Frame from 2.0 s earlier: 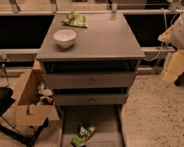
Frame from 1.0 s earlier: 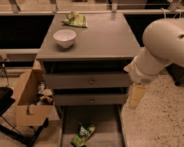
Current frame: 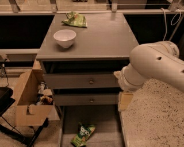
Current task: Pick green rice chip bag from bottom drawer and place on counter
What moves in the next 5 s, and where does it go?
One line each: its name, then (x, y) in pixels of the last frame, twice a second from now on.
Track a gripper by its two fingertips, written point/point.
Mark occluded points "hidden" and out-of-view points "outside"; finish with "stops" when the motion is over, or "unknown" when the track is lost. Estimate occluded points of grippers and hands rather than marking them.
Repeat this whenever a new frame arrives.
robot gripper with yellow fingers: (114, 73)/(120, 111) (109, 80)/(116, 116) (100, 98)/(107, 131) (94, 106)/(101, 136) (91, 110)/(98, 138) (89, 111)/(97, 138) (87, 113)/(98, 137) (85, 115)/(97, 136) (84, 116)/(97, 136) (82, 118)/(95, 138) (77, 124)/(91, 142)

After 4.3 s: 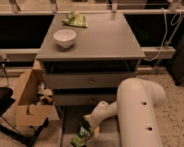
green rice chip bag: (83, 135) (83, 135) (83, 135) (82, 135) (81, 135) (80, 135) (79, 134) (76, 131) (75, 126) (76, 120) (78, 116)
robot gripper with yellow fingers: (83, 116)/(96, 137) (78, 122)/(92, 141) (73, 127)/(89, 144) (72, 131)/(86, 143) (73, 133)/(83, 142) (74, 134)/(82, 142) (72, 133)/(81, 141) (69, 132)/(78, 139) (68, 127)/(78, 134) (69, 122)/(79, 129) (70, 117)/(81, 126)

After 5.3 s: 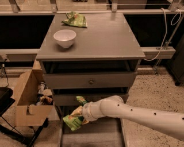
green rice chip bag: (79, 114) (82, 110) (86, 92) (92, 67) (98, 42) (97, 39) (96, 36) (99, 37) (98, 37) (96, 37) (96, 38)
robot gripper with yellow fingers: (71, 115)/(82, 124) (73, 111)/(84, 120) (76, 92)/(88, 104) (81, 67)/(92, 81) (86, 41)/(97, 58) (85, 38)/(95, 52) (85, 34)/(93, 47) (88, 35)/(96, 49) (86, 36)/(94, 49) (85, 27)/(94, 51) (83, 18)/(97, 52)

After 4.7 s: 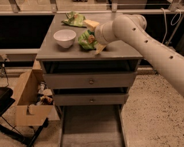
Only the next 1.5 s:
robot gripper with yellow fingers: (84, 21)/(96, 54) (82, 16)/(97, 50) (89, 7)/(104, 35) (96, 0)/(110, 22)

